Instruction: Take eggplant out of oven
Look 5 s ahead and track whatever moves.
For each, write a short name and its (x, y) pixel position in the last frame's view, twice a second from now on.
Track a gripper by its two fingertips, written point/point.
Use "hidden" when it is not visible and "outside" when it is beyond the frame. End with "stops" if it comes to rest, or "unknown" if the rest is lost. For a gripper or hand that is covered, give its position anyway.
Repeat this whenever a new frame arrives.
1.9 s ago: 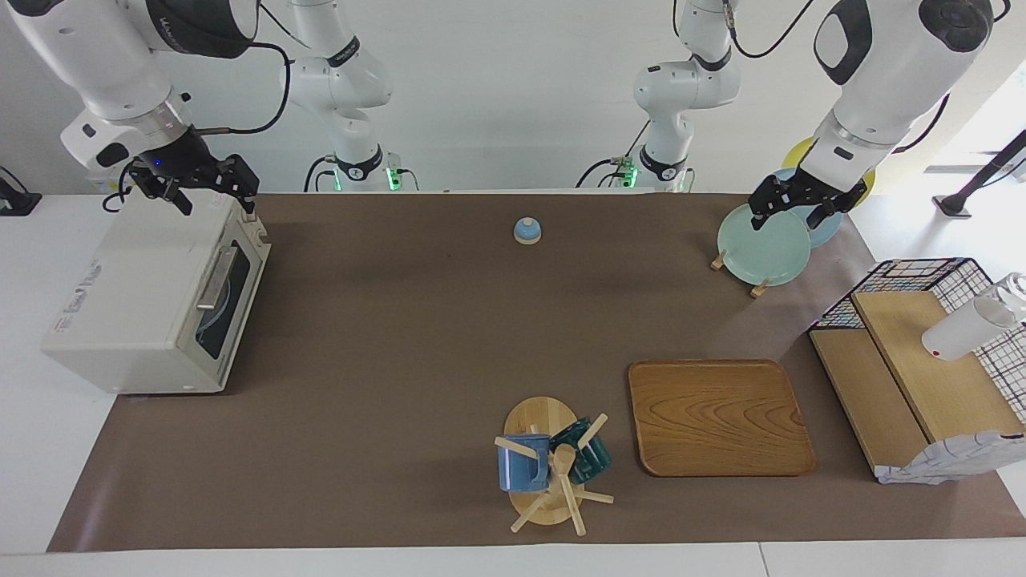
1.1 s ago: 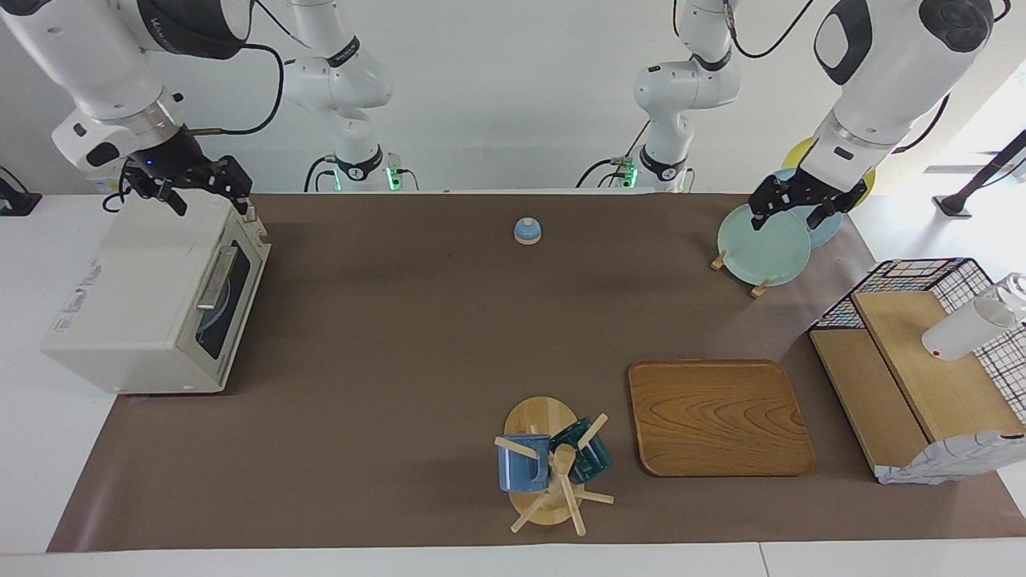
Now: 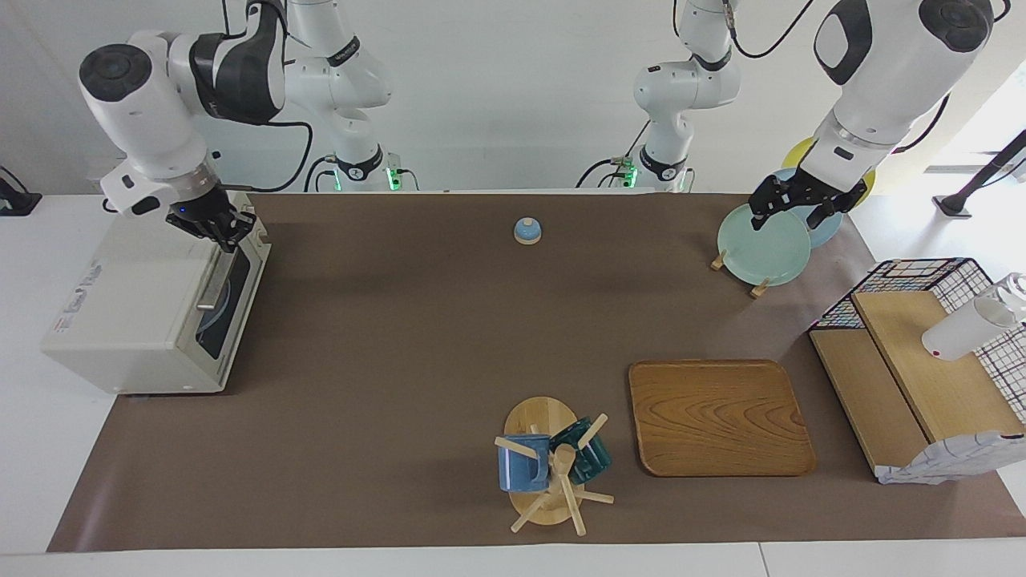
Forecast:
toaster oven door: (229, 300) (229, 300) (229, 300) (231, 300) (240, 302) (260, 311) (274, 319) stops
robot's right gripper: (229, 249)/(230, 249) (229, 264)/(230, 264) (218, 265)/(219, 265) (225, 270)/(226, 270) (248, 276)/(249, 276) (296, 297)/(297, 297) (322, 321)/(322, 321) (327, 330)/(327, 330) (299, 320)/(314, 321) (257, 305)/(283, 309) (274, 306)/(279, 307)

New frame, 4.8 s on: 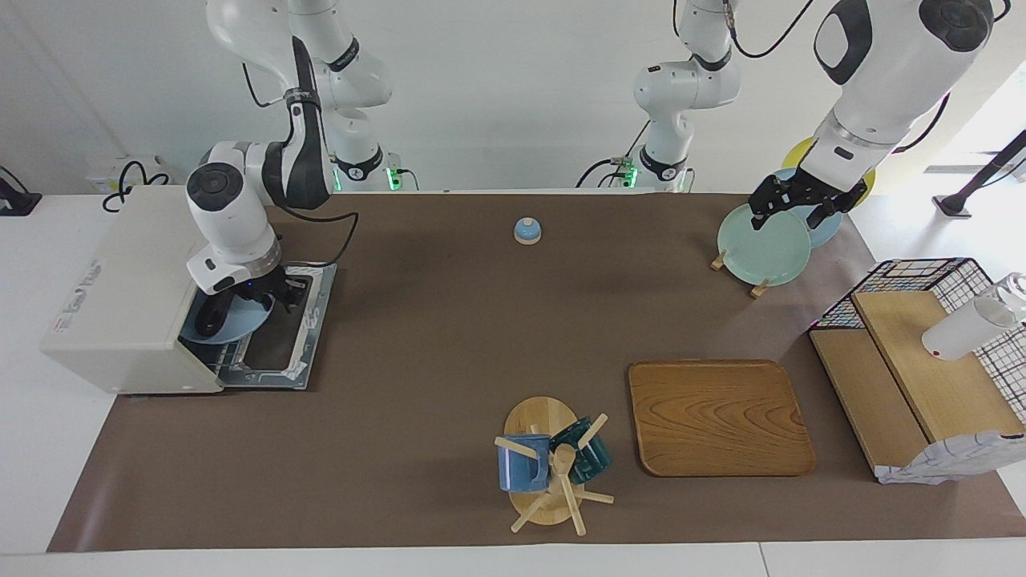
toaster oven door: (281, 324) (281, 324) (281, 324) (281, 324) (281, 324) (281, 324) (281, 324) (281, 324) (279, 322) (259, 309) (239, 301)
light blue plate: (224, 303) (247, 306) (374, 308) (502, 310) (526, 322) stops
dark purple eggplant: (220, 303) (229, 304) (354, 305) (481, 305) (510, 314) stops
robot's left gripper: (759, 226)/(811, 224) (760, 225)/(812, 223) (761, 225)/(813, 223) (767, 226)/(819, 223) (768, 228)/(820, 225) (751, 239)/(802, 237) (629, 278)/(677, 278) (511, 298)/(554, 304) (487, 308)/(526, 316) (493, 312)/(519, 317) (502, 317)/(517, 320)
robot's right gripper: (268, 308)/(289, 310) (290, 297)/(291, 297) (436, 292)/(437, 293) (544, 310)/(545, 310) (557, 321)/(572, 323) (453, 319)/(465, 321) (370, 322)/(371, 322) (333, 329)/(333, 329) (325, 330)/(325, 330) (301, 306)/(302, 306) (246, 275)/(247, 275)

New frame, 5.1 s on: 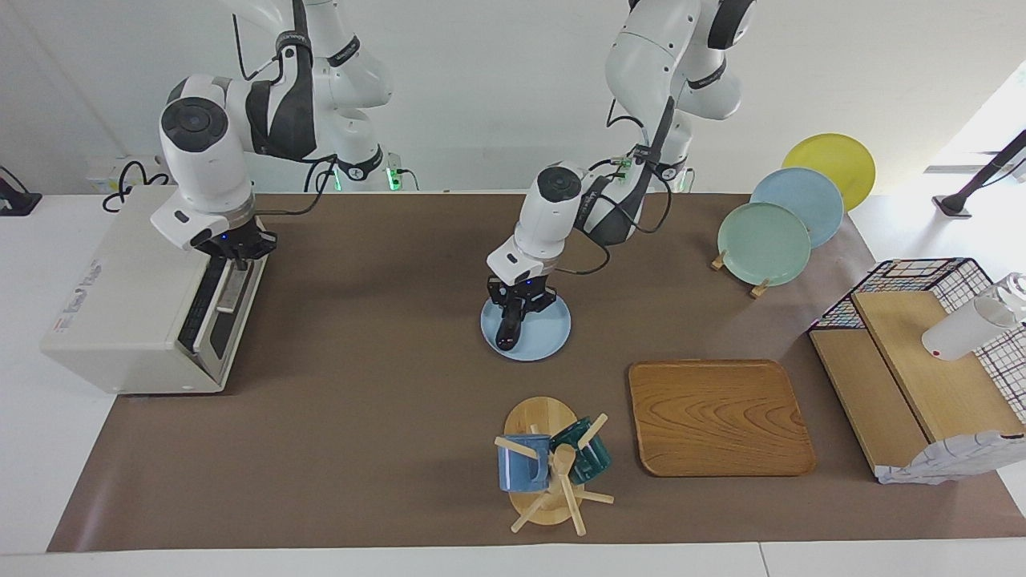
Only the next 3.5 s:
dark purple eggplant: (511, 317) (564, 326) (682, 365) (725, 396) (713, 405) stops
robot's left gripper: (504, 318)/(519, 321) (550, 324)/(568, 325) (702, 360)/(720, 360) (715, 401)/(732, 402) (709, 402)/(734, 402) (729, 366)/(776, 366) (761, 255)/(813, 254) (754, 217)/(805, 213)
robot's right gripper: (241, 266)/(243, 266) (239, 243)/(253, 243) (226, 234)/(276, 232) (216, 230)/(273, 228) (216, 242)/(272, 240) (197, 232)/(254, 232) stops

